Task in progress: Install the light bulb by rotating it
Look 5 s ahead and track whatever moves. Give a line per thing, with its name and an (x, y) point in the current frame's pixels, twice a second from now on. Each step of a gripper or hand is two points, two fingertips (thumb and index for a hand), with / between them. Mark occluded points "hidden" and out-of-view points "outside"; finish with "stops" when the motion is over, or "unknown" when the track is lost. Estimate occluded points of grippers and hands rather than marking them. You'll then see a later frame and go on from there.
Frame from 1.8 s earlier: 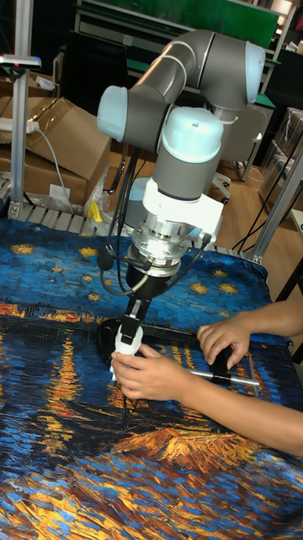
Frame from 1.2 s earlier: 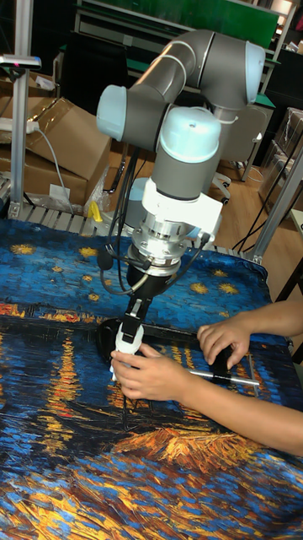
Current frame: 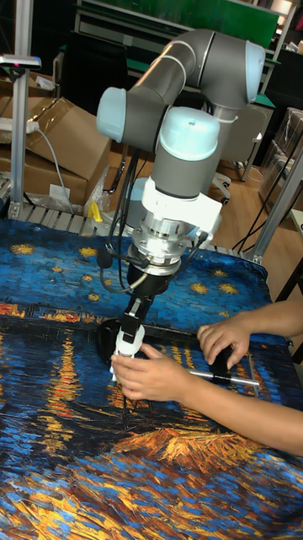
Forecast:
white light bulb: (130, 341) (130, 342) (130, 342) (130, 343) (130, 343) (129, 343) (128, 341) (128, 339) (128, 338) (128, 335) (128, 331)
white bulb socket: (123, 369) (123, 370) (123, 370) (123, 371) (123, 371) (122, 371) (121, 369) (121, 368) (121, 367) (121, 363) (120, 360)
black C-clamp with silver screw: (176, 354) (175, 353) (174, 352) (172, 351) (170, 349) (170, 348) (170, 348) (170, 347) (169, 347) (172, 347) (174, 347)
black two-finger gripper: (128, 342)/(134, 330) (126, 343)/(137, 332) (125, 343)/(139, 333) (123, 344)/(140, 335) (121, 345)/(142, 337) (119, 344)/(143, 338) (116, 341)/(142, 336) (112, 339)/(142, 332) (108, 337)/(142, 328) (109, 336)/(139, 323) (110, 335)/(136, 317)
hand on the left: (141, 345)/(112, 357) (197, 360)/(168, 366) (219, 364)/(191, 369) (219, 361)/(191, 367) (220, 359)/(192, 364) (220, 357)/(192, 362) (218, 359)/(192, 361) (217, 358)/(193, 360) (216, 358)/(194, 360) (217, 360)/(194, 361) (217, 361)/(194, 362)
hand on the right: (229, 368)/(210, 364) (228, 364)/(209, 363) (226, 362)/(208, 361) (223, 359)/(206, 357) (220, 357)/(204, 354) (219, 356)/(203, 353) (219, 358)/(204, 353) (219, 357)/(204, 353) (219, 356)/(204, 353) (223, 358)/(206, 356) (226, 359)/(207, 360)

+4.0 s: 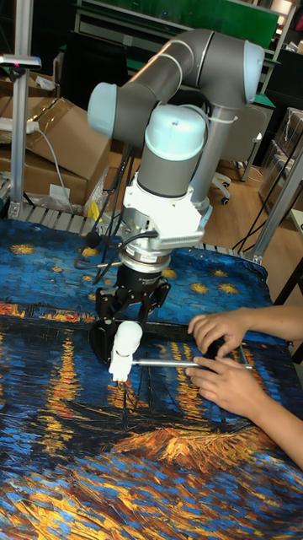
white light bulb: (128, 338) (128, 335) (128, 331) (128, 332) (129, 333) (129, 334) stops
white bulb socket: (121, 367) (121, 363) (120, 360) (121, 360) (121, 361) (122, 361) stops
black C-clamp with silver screw: (169, 347) (172, 347) (174, 347) (175, 348) stops
black two-finger gripper: (108, 337)/(142, 328) (109, 336)/(139, 323) (110, 335)/(136, 317) (114, 336)/(135, 317) (119, 338)/(134, 319) (124, 339)/(133, 320) (126, 340)/(133, 323) (127, 341)/(133, 325) (129, 341)/(135, 327) stops
hand on the left: (216, 358)/(194, 360) (217, 360)/(194, 361) (217, 361)/(194, 362) (218, 361)/(197, 363) (219, 361)/(200, 363) (220, 360)/(204, 363) stops
hand on the right: (219, 356)/(204, 353) (223, 358)/(206, 356) (226, 359)/(207, 360) (227, 359)/(209, 360) stops

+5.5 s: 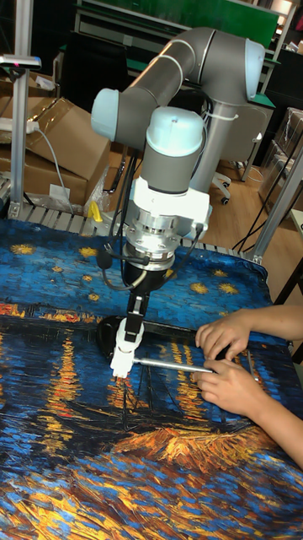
white light bulb: (130, 336) (130, 336) (130, 336) (128, 336) (127, 336) (126, 336) (126, 337) (125, 337) (125, 333) stops
black two-finger gripper: (130, 341)/(135, 328) (129, 341)/(136, 329) (127, 341)/(137, 329) (121, 340)/(138, 330) (117, 339)/(139, 332) (115, 339)/(140, 334) (113, 338)/(140, 335) (111, 336)/(140, 334) (103, 328)/(143, 323) (99, 324)/(144, 317) (103, 329)/(141, 317)
hand on the left: (219, 361)/(204, 364) (219, 361)/(204, 364) (219, 361)/(204, 364) (219, 361)/(203, 364) (219, 362)/(202, 365) (218, 363)/(202, 366) (218, 364)/(201, 367) (218, 364)/(201, 368) (218, 363)/(202, 367) (215, 363)/(200, 367) (209, 362)/(193, 368)

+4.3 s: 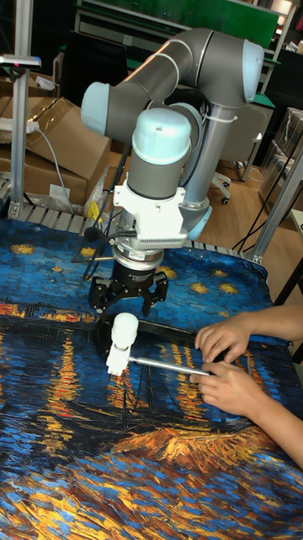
black two-finger gripper: (98, 323)/(145, 316) (102, 327)/(142, 317) (105, 331)/(139, 317) (108, 335)/(136, 317) (115, 336)/(135, 317) (120, 337)/(135, 317) (121, 337)/(134, 319) (124, 339)/(134, 324) (125, 339)/(134, 326) stops
hand on the left: (218, 363)/(202, 366) (211, 362)/(196, 368) (204, 361)/(189, 369) (199, 360)/(184, 370) (166, 349)/(143, 357) (152, 344)/(124, 351) (209, 363)/(188, 369) (210, 361)/(189, 365) (211, 359)/(190, 363) (211, 359)/(193, 361) (212, 358)/(196, 360)

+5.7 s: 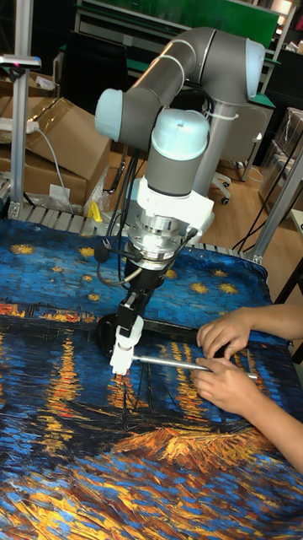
white light bulb: (129, 332) (129, 333) (129, 333) (128, 333) (128, 333) (128, 331) (129, 329) (129, 326) stops
white bulb socket: (122, 360) (122, 361) (121, 362) (121, 362) (121, 363) (121, 361) (121, 357) (122, 354) stops
black two-finger gripper: (124, 336)/(134, 325) (124, 337)/(135, 325) (123, 336)/(137, 326) (121, 336)/(139, 327) (119, 335)/(140, 329) (116, 333)/(142, 328) (113, 330)/(142, 325) (110, 328)/(143, 322) (109, 326)/(143, 319) (108, 325)/(142, 316) (108, 327)/(137, 312)

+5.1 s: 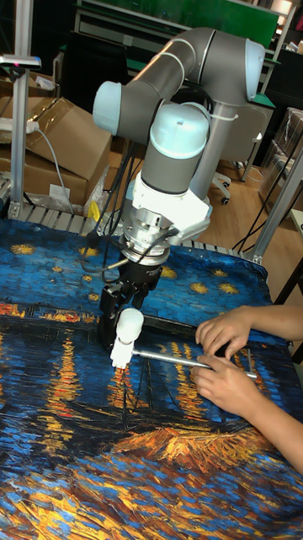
white light bulb: (130, 326) (130, 326) (128, 327) (127, 328) (126, 328) (126, 329) (126, 331) stops
white bulb socket: (122, 354) (122, 354) (121, 354) (120, 355) (119, 356) (119, 356) (119, 358) stops
black two-finger gripper: (108, 327)/(136, 312) (109, 331)/(133, 312) (113, 332)/(132, 314) (116, 333)/(131, 315) (119, 334)/(131, 318) (119, 335)/(131, 322) (120, 336)/(132, 324) (119, 336)/(133, 325) (118, 335)/(134, 325) (117, 334)/(136, 326) (115, 333)/(138, 327)

